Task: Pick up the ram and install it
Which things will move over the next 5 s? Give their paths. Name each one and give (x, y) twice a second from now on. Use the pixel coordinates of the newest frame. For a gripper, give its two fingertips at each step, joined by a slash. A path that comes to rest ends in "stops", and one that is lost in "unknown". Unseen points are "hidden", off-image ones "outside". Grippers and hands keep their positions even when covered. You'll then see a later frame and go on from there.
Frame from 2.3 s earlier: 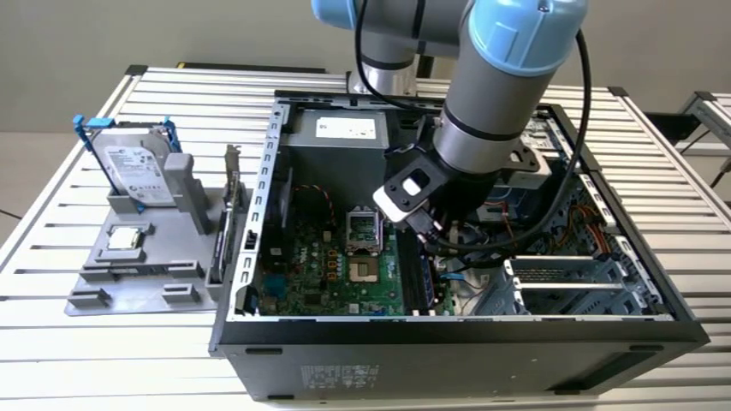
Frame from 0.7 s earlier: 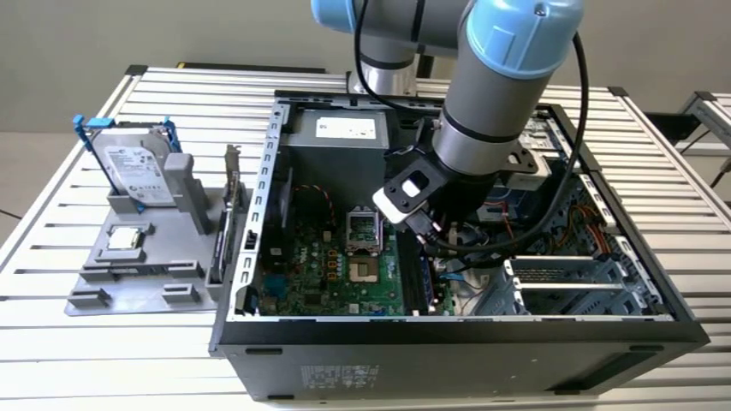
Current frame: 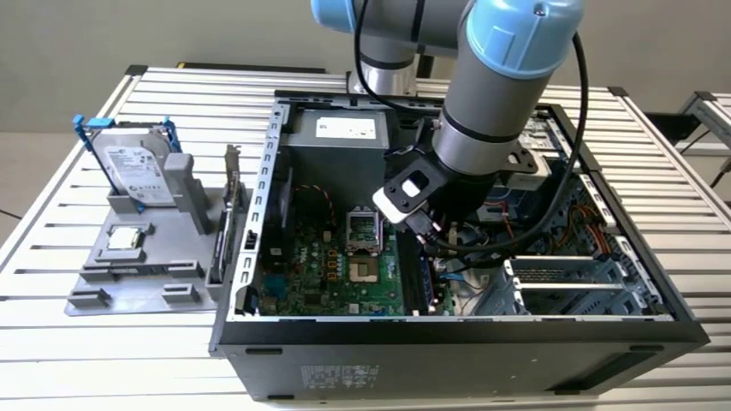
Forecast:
gripper: (425, 255)/(425, 255) (425, 254)/(425, 254) (426, 252)/(426, 252) (428, 248)/(428, 248) (429, 244)/(429, 244) (432, 237)/(432, 237) (433, 233)/(433, 233) (434, 230)/(434, 230) (435, 227)/(435, 227) (436, 224)/(436, 224) (437, 221)/(437, 221)

